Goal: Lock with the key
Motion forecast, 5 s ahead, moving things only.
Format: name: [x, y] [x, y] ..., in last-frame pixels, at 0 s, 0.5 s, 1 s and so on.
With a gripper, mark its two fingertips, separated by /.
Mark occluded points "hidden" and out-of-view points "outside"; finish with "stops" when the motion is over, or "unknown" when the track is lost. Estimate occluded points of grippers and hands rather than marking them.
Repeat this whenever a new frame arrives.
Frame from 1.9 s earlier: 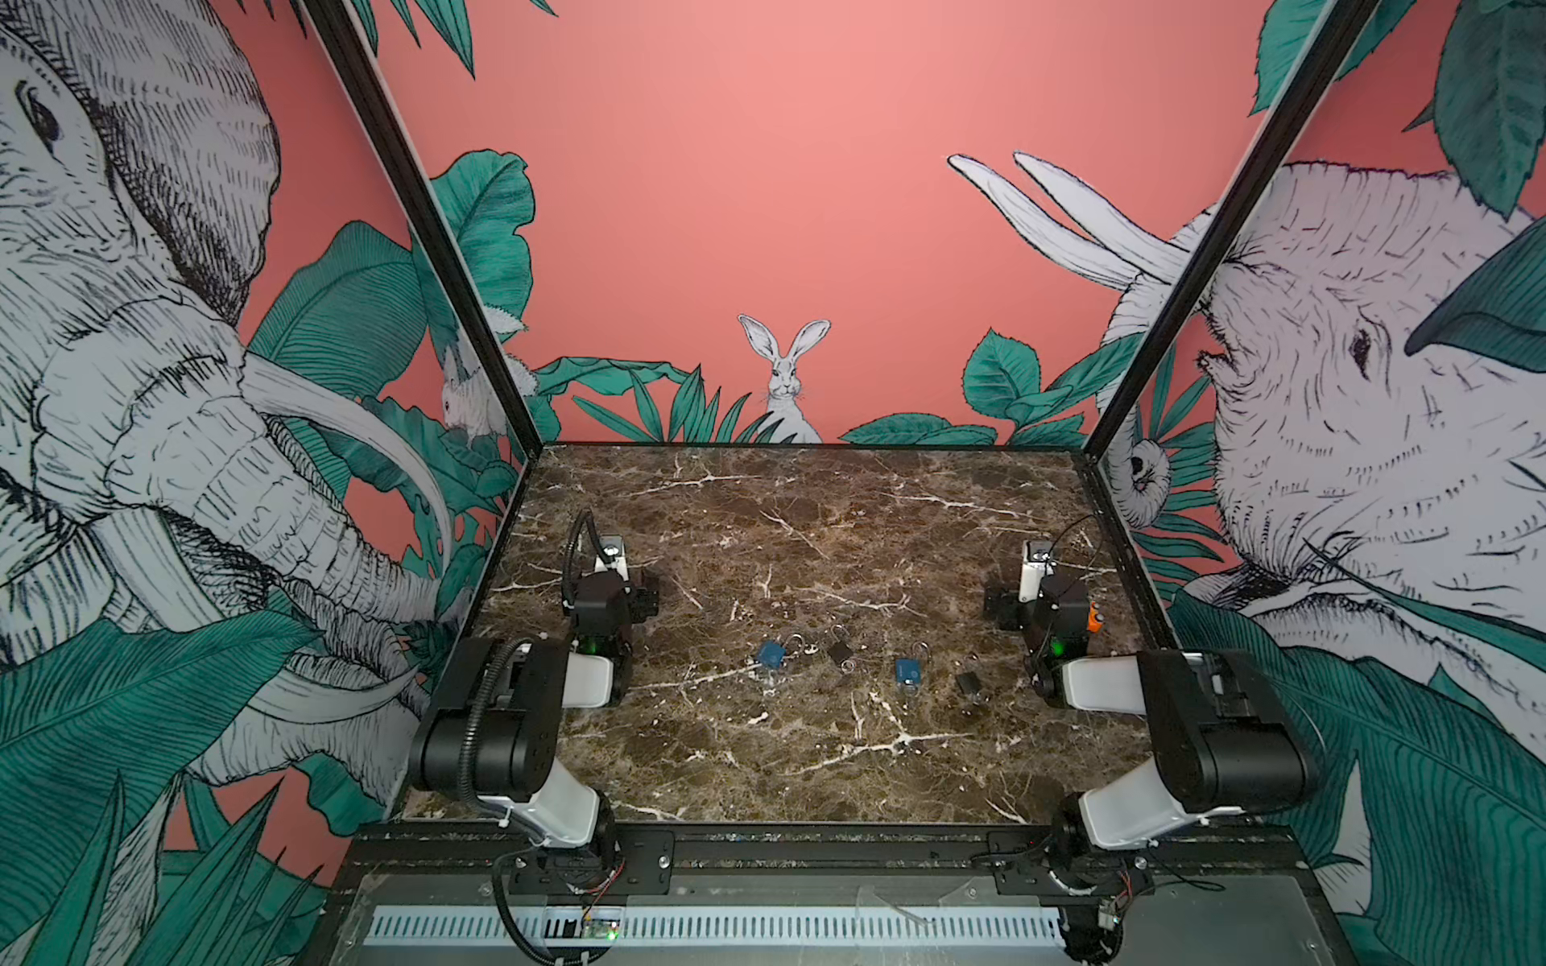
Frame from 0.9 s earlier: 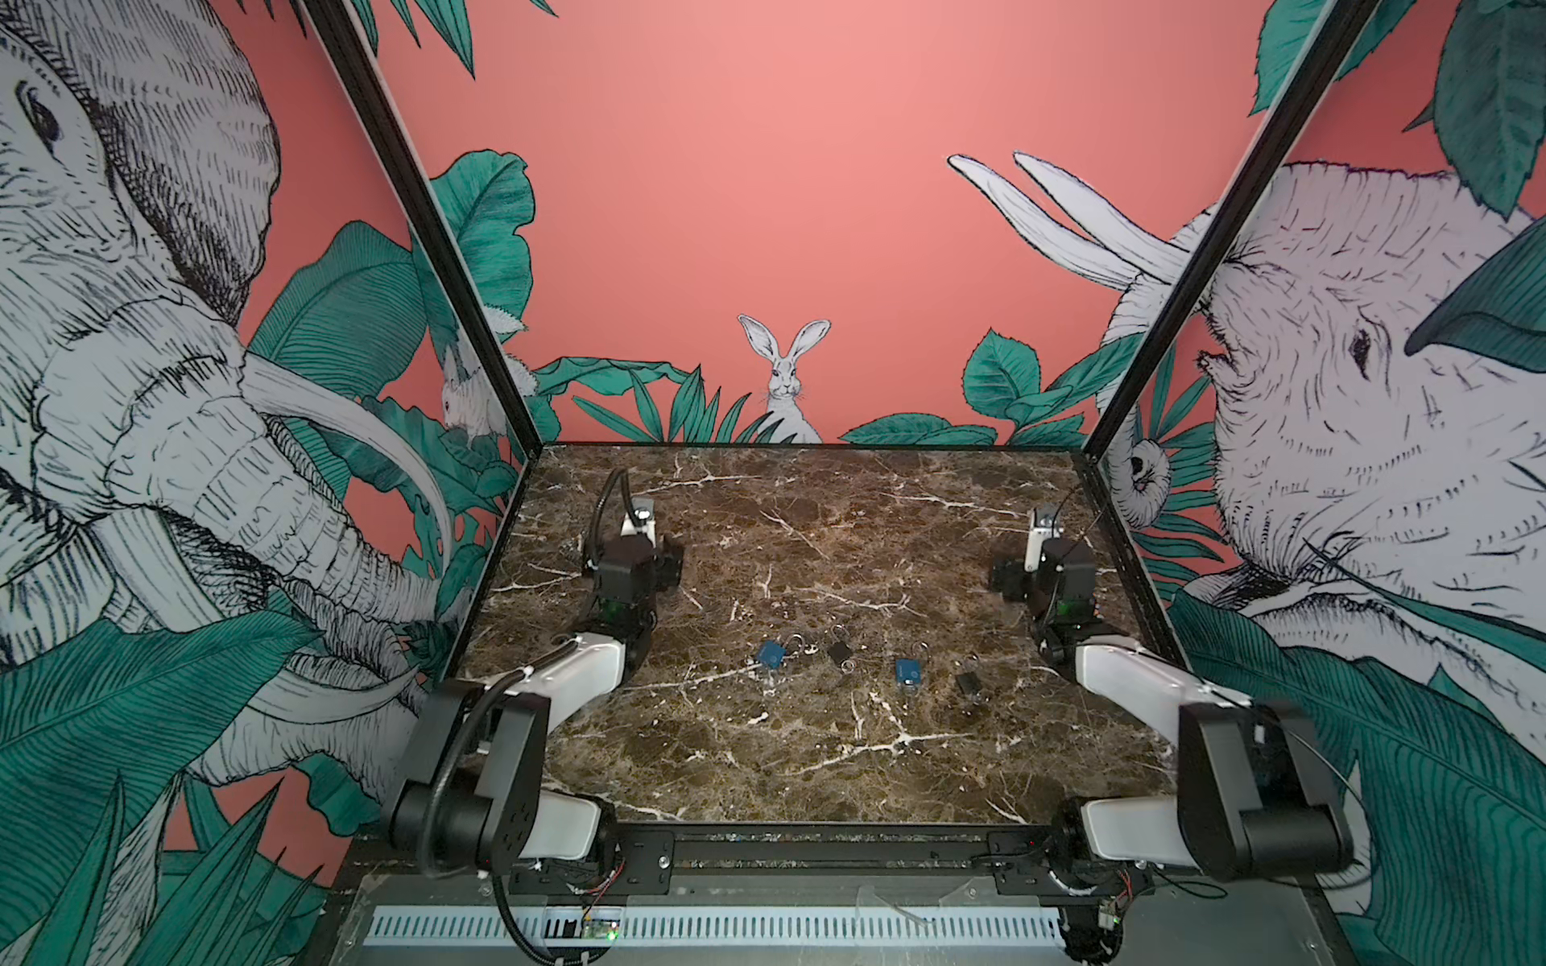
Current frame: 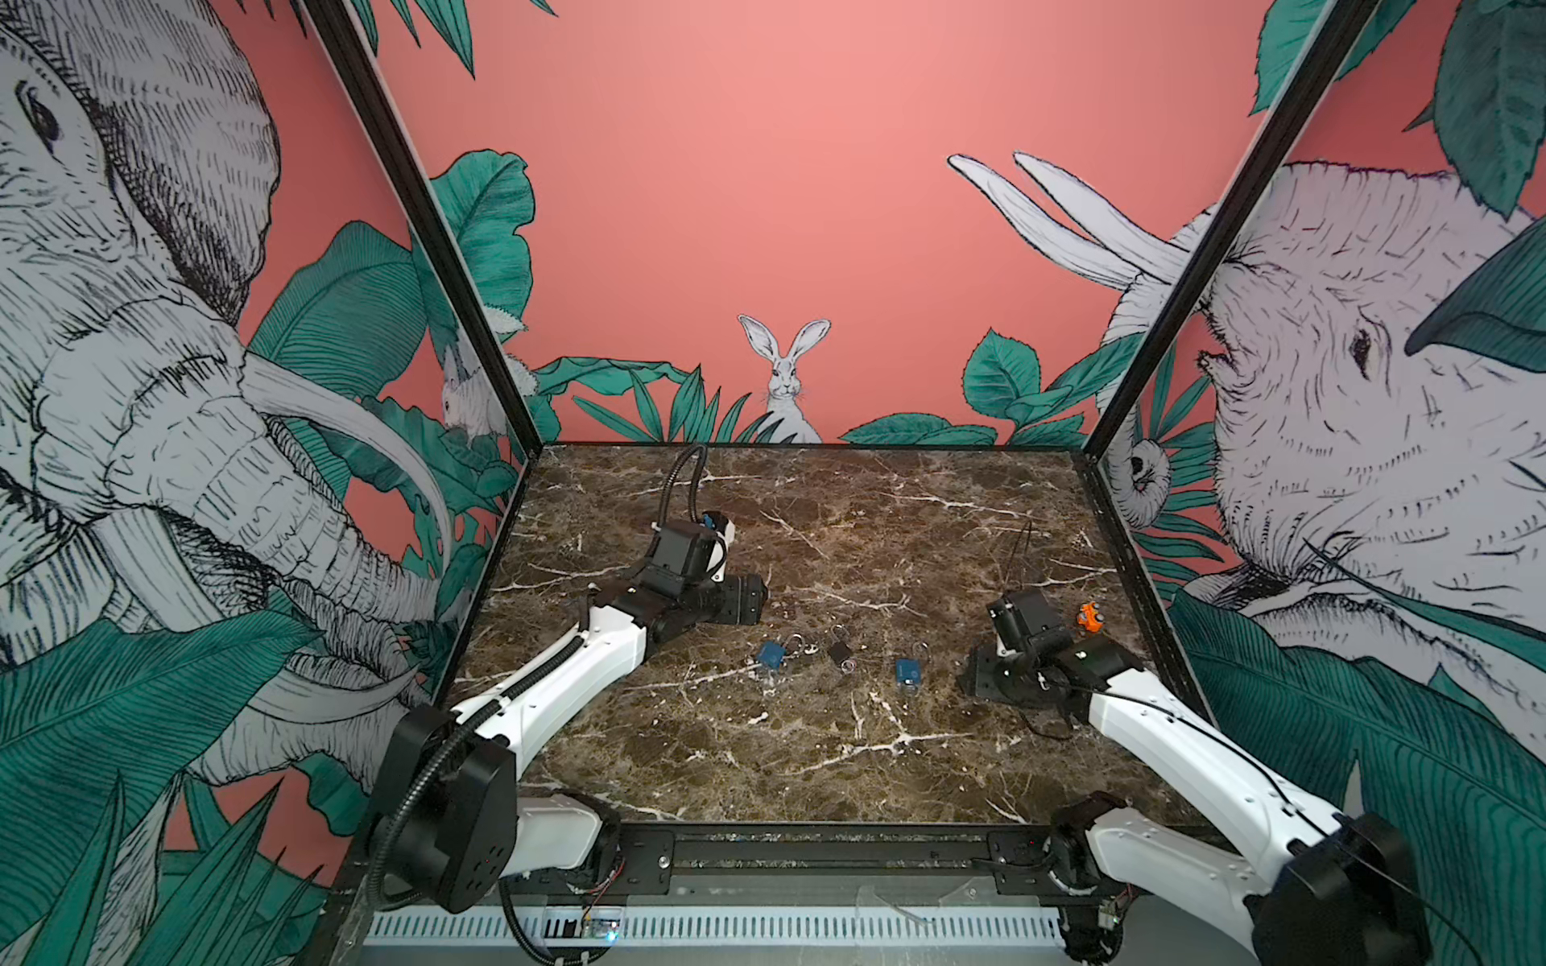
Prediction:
black padlock with key: [969, 683] hidden hidden hidden hidden hidden [925, 671] [908, 667] [906, 658] [904, 650] [908, 622]
robot's left gripper: [720, 592]/[768, 595] [757, 597]/[802, 602] [766, 594]/[809, 599] [770, 597]/[812, 602] [778, 594]/[818, 600] [831, 618]/[860, 622] [873, 614]/[899, 614] [897, 623]/[921, 623] [906, 634]/[923, 634] [912, 632]/[922, 632] [922, 629]/[923, 629]
robot's right gripper: [967, 674]/[1002, 682] [956, 676]/[984, 682] [956, 679]/[979, 683] [956, 679]/[977, 683] [962, 681]/[977, 684] [943, 650]/[958, 650] [916, 662]/[930, 658] [902, 662]/[914, 657] [898, 654]/[911, 649] stops

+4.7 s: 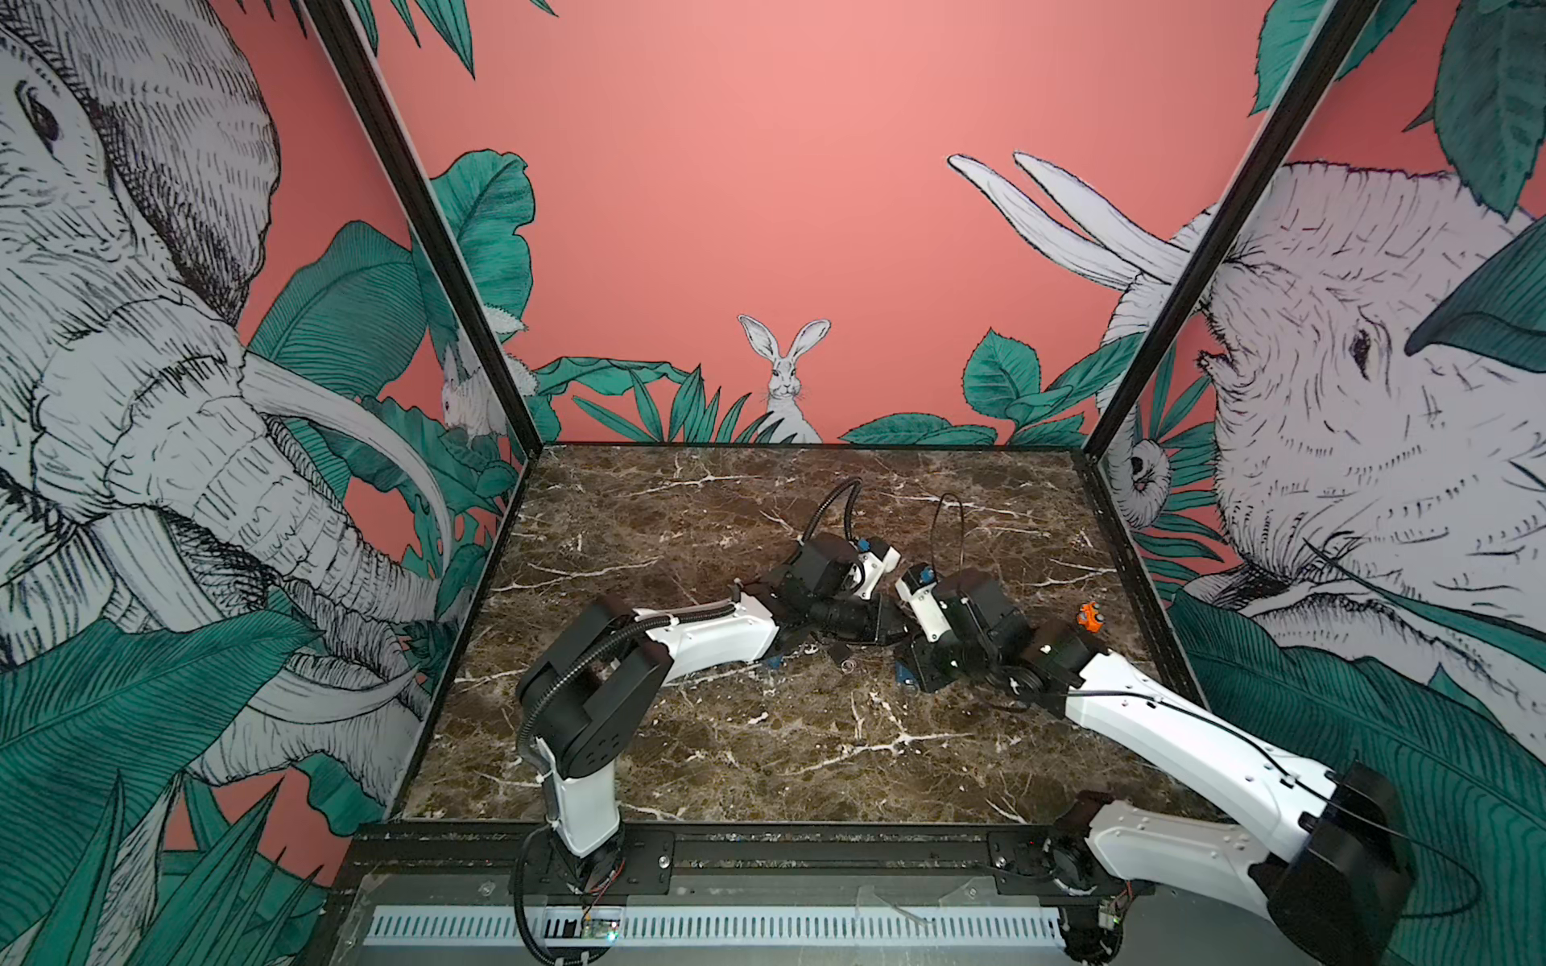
black padlock with key: [903, 647] [912, 606] [919, 571] [920, 562] [920, 560] [926, 556] [919, 548] [908, 538] [867, 553] [839, 580] [861, 600]
robot's left gripper: [917, 632]/[920, 632] [912, 628]/[913, 628] [923, 564]/[923, 563] [926, 556]/[926, 556] [927, 559]/[928, 558] [932, 554]/[932, 553] [933, 554]/[933, 553] [923, 564]/[933, 543] [838, 524]/[873, 527] [820, 577]/[847, 599] [848, 582]/[864, 605]
robot's right gripper: [896, 652]/[909, 646] [894, 642]/[935, 626] [949, 599]/[981, 590] [929, 586]/[947, 575] [929, 580]/[937, 575] [926, 581]/[937, 574] [929, 578]/[936, 574] [931, 582]/[935, 580] [948, 619]/[951, 619] [909, 649]/[911, 650] [909, 663]/[911, 664]

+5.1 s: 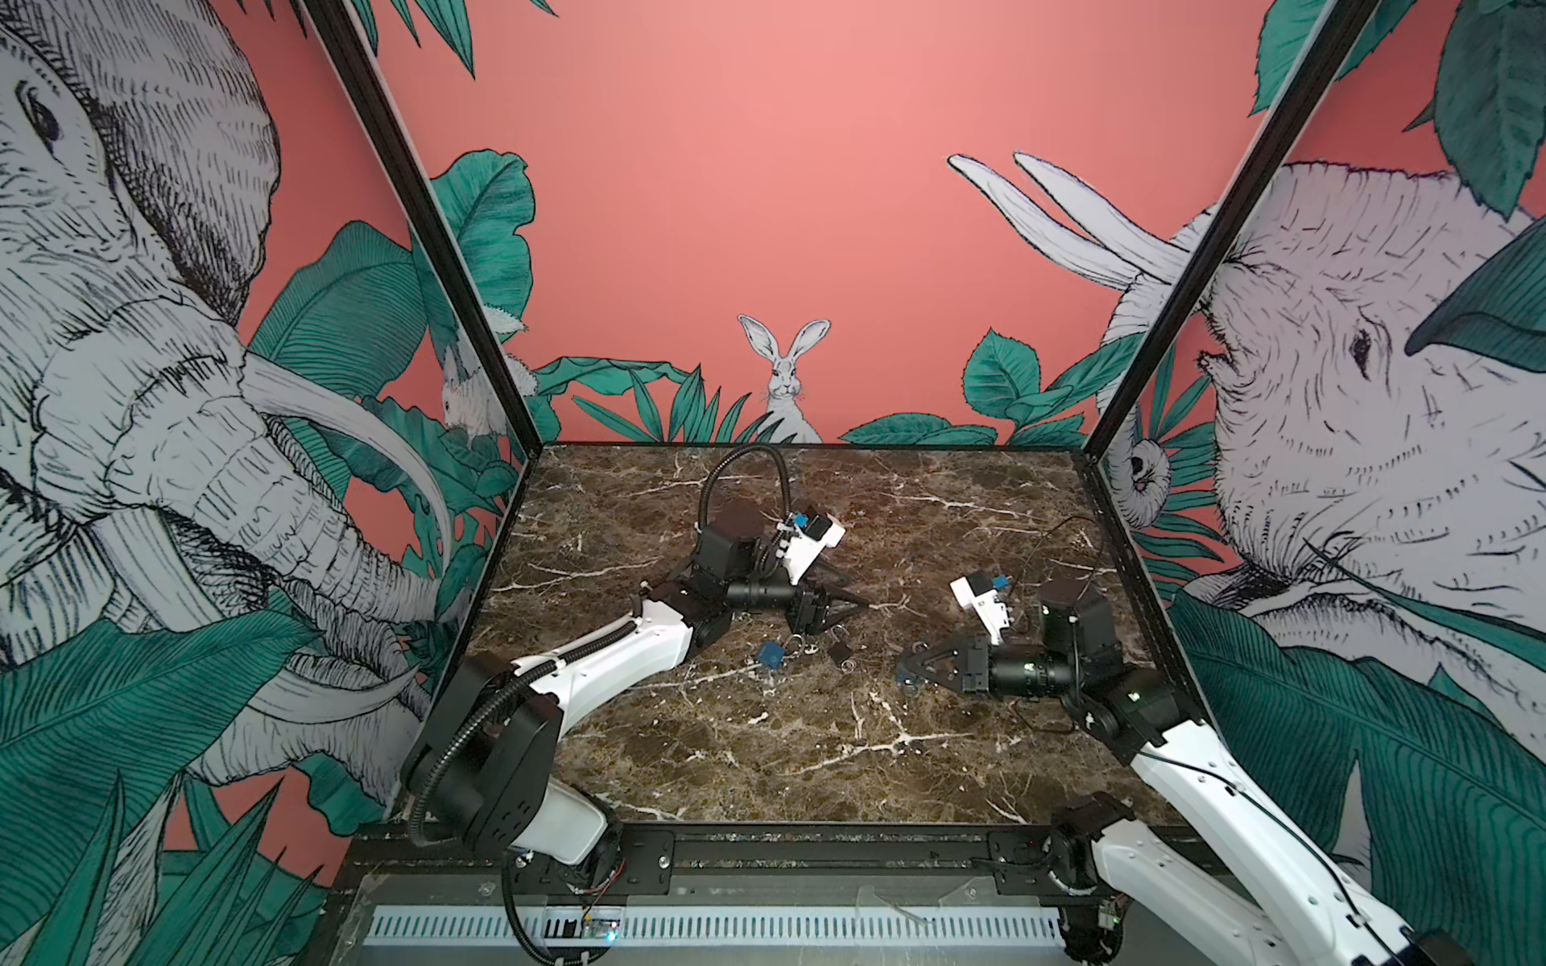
black padlock with key: [865, 604] [879, 603] [890, 612] [898, 621] [903, 623] [903, 623] [902, 619] stops
robot's left gripper: [853, 582]/[867, 605] [879, 597]/[885, 613] [894, 613]/[897, 627] stops
robot's right gripper: [909, 664]/[911, 665] [902, 650]/[904, 651] [897, 639]/[899, 641] [905, 634]/[906, 635] [913, 637]/[914, 638] [918, 640]/[919, 641] [922, 638]/[924, 639] [923, 637]/[925, 638] [923, 639]/[925, 639] [922, 638]/[924, 638] [913, 629]/[915, 629]

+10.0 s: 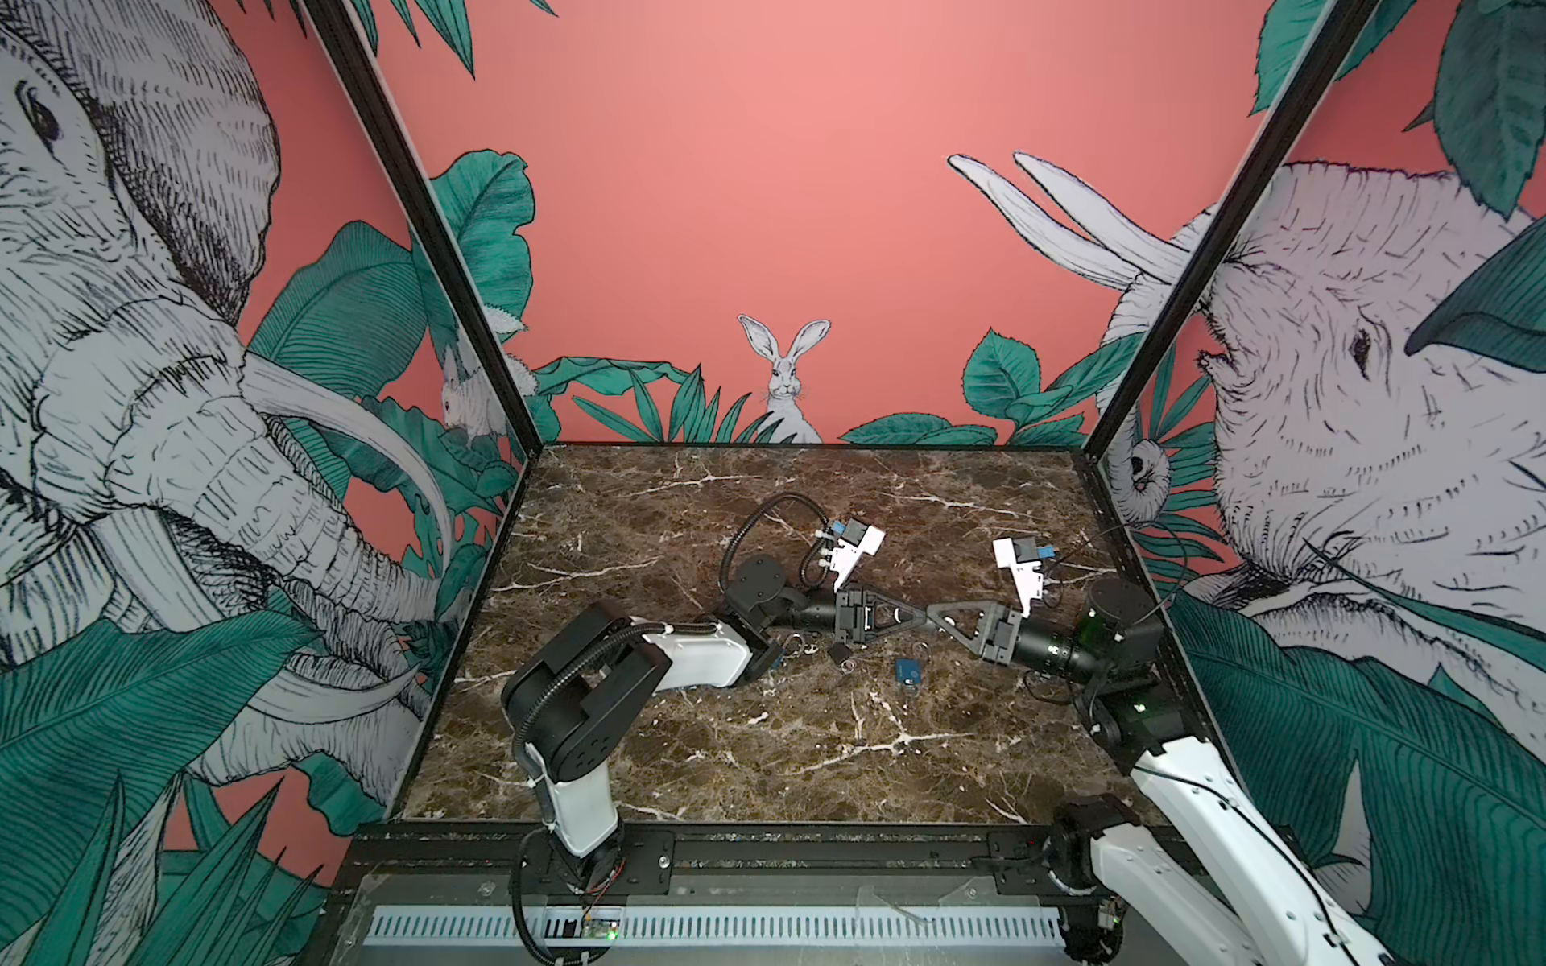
black padlock with key: [920, 616] [923, 618] [924, 620] [924, 622] [925, 623] [926, 620] [929, 617] [930, 616] [916, 606] [890, 610] [889, 628]
robot's left gripper: [925, 619]/[925, 621] [928, 624]/[928, 626] [929, 627]/[930, 629] [926, 630]/[927, 632] [928, 625]/[928, 627] [929, 623]/[929, 625] [931, 621]/[931, 623] [932, 620]/[932, 622] [916, 609]/[916, 611] [887, 612]/[890, 613] [883, 631]/[887, 632]
robot's right gripper: [928, 610]/[928, 610] [929, 608]/[930, 608] [942, 610]/[952, 610] [958, 614]/[962, 613] [953, 628]/[958, 626] [947, 621]/[950, 620] [945, 619]/[947, 618] [944, 617]/[944, 617] [946, 619]/[946, 619] [968, 623]/[969, 623] [979, 642]/[979, 642]

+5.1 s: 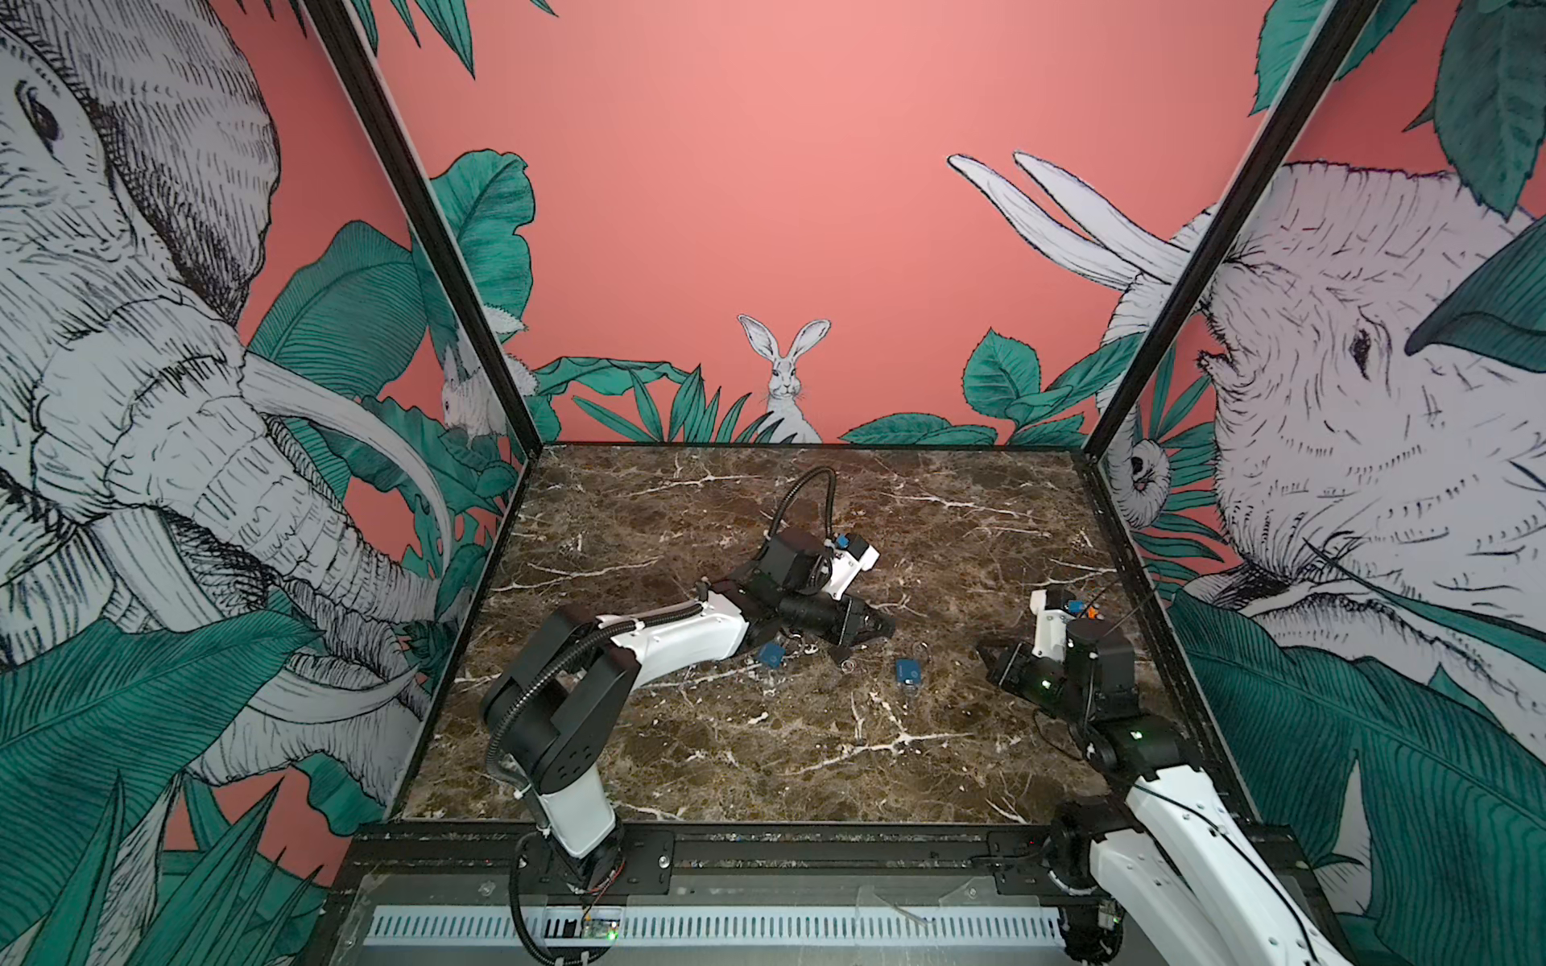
black padlock with key: [889, 630] [917, 641] [945, 652] [965, 661] stops
robot's left gripper: [887, 629]/[891, 630] [938, 631]/[941, 633] [956, 647]/[959, 650] [965, 662]/[969, 664] [963, 671]/[966, 674] [967, 671]/[970, 674] [973, 672]/[976, 675] [972, 665]/[980, 674] [969, 630]/[986, 649] [930, 557]/[964, 586] [911, 591]/[944, 620]
robot's right gripper: [979, 644]/[979, 644] [982, 648]/[982, 648] [988, 648]/[988, 649] [994, 648]/[994, 648] [996, 652]/[1004, 661] [1011, 646]/[1020, 655] [1006, 652]/[1016, 661] [1001, 649]/[1014, 661] [999, 649]/[1013, 663] [997, 645]/[1012, 660] [977, 658]/[994, 670]

